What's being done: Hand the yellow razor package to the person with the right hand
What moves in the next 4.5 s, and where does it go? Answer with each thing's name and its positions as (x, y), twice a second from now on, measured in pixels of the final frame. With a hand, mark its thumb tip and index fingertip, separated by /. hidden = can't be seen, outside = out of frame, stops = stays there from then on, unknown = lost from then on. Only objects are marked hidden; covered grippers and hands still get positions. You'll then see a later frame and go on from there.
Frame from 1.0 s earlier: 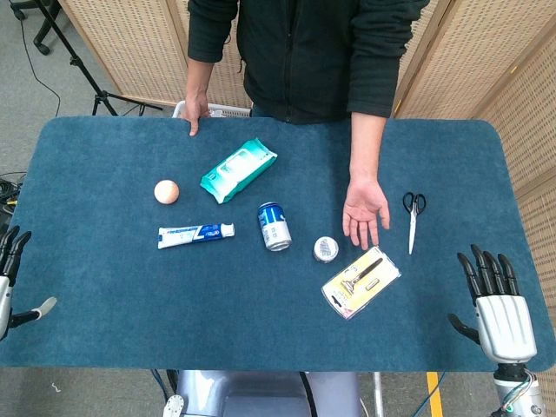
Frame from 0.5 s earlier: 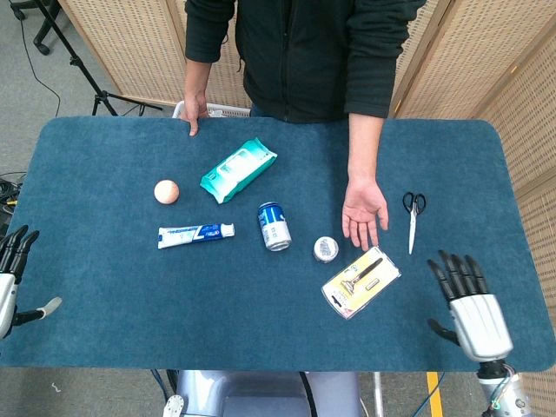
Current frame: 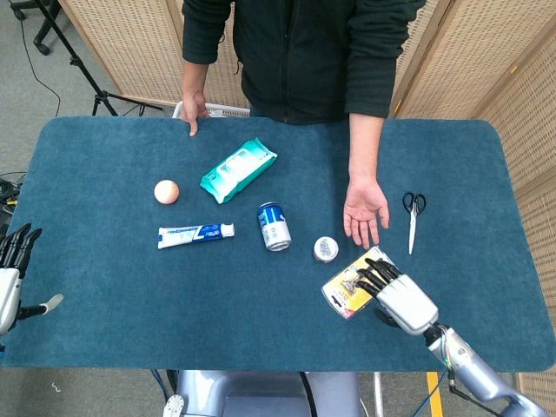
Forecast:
yellow razor package: (361, 282) (361, 282) (361, 282) (359, 281) (357, 284) (359, 276) (369, 234) (356, 221) (351, 226) (353, 227)
left robot hand: (62, 296)/(41, 229) (64, 295)/(45, 229) (68, 296)/(50, 230) (69, 296)/(51, 230) (70, 297)/(54, 231) (71, 298)/(54, 231) (71, 299)/(55, 233) (68, 300)/(51, 232) stops
right robot hand: (375, 311)/(357, 283) (372, 293)/(355, 268) (372, 288)/(357, 267) (369, 286)/(355, 266) (371, 290)/(356, 270) (372, 283)/(360, 263) (379, 244)/(375, 217) (366, 242)/(370, 199) (369, 256)/(373, 187) (381, 252)/(387, 181)
human hand on the right: (386, 228)/(376, 243) (382, 226)/(374, 242) (382, 226)/(373, 242) (381, 225)/(372, 241) (381, 226)/(372, 242) (381, 227)/(371, 242) (383, 225)/(372, 242) (382, 220)/(370, 240) stops

